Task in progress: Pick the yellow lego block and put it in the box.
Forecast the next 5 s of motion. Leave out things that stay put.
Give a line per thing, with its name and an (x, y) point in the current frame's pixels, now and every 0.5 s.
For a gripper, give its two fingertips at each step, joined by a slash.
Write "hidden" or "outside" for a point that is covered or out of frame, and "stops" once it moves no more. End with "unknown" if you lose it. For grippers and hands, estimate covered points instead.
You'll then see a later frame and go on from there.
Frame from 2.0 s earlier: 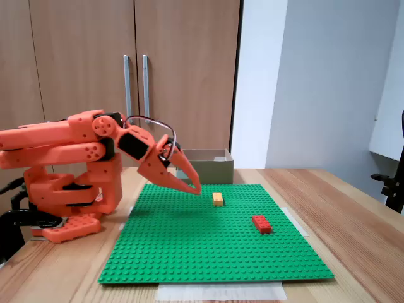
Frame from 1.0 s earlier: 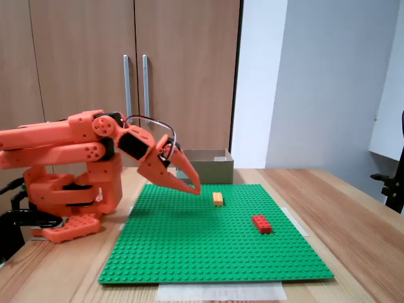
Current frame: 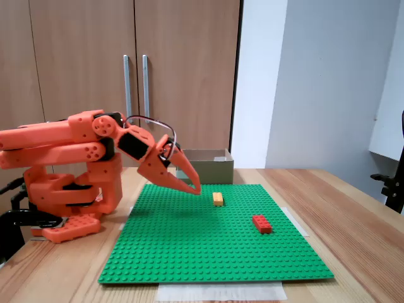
gripper: (196, 203)/(196, 203) (196, 203)/(196, 203) (196, 202)/(196, 202) (195, 204)/(195, 204) (186, 209)/(191, 205) (188, 193)/(198, 185) (196, 181)/(208, 174) (205, 185)/(220, 180) (203, 191)/(224, 188) (204, 191)/(230, 189) (209, 188)/(235, 186)

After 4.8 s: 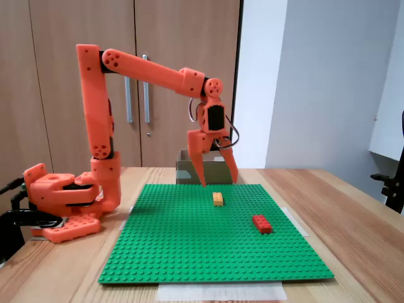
yellow lego block: (218, 199) (218, 199) (218, 199) (218, 200) (218, 200) (215, 200) (213, 189) (211, 175) (207, 158) (201, 142) (199, 143)
gripper: (207, 188)/(233, 187) (209, 192)/(234, 191) (209, 198)/(234, 197) (207, 205)/(231, 204) (207, 206)/(231, 205) (208, 206)/(221, 205) (209, 205)/(216, 204) (210, 184)/(217, 183) (207, 162)/(212, 160) (198, 145)/(202, 142) (201, 145)/(205, 142)

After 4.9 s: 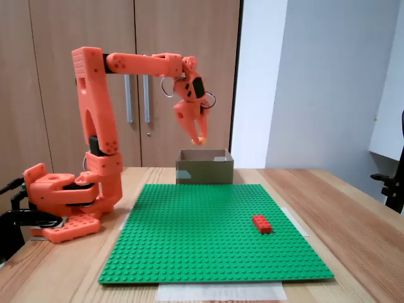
yellow lego block: (199, 141) (200, 150) (201, 156) hidden hidden hidden hidden hidden hidden hidden hidden
gripper: (199, 144)/(203, 141) (202, 151)/(206, 149) (201, 164)/(204, 162) (203, 170)/(206, 168) (201, 169)/(212, 164) (202, 148)/(213, 140) (217, 142)/(234, 128) (206, 160)/(221, 149) (203, 171)/(214, 162) (201, 191)/(205, 188) (192, 194)/(192, 194)

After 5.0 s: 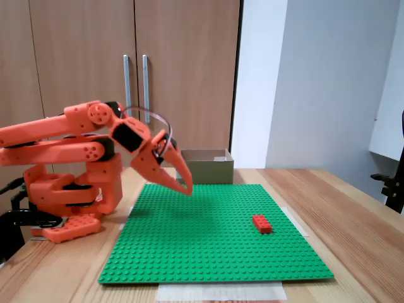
gripper: (192, 194)/(192, 194) (187, 208)/(187, 208) stops

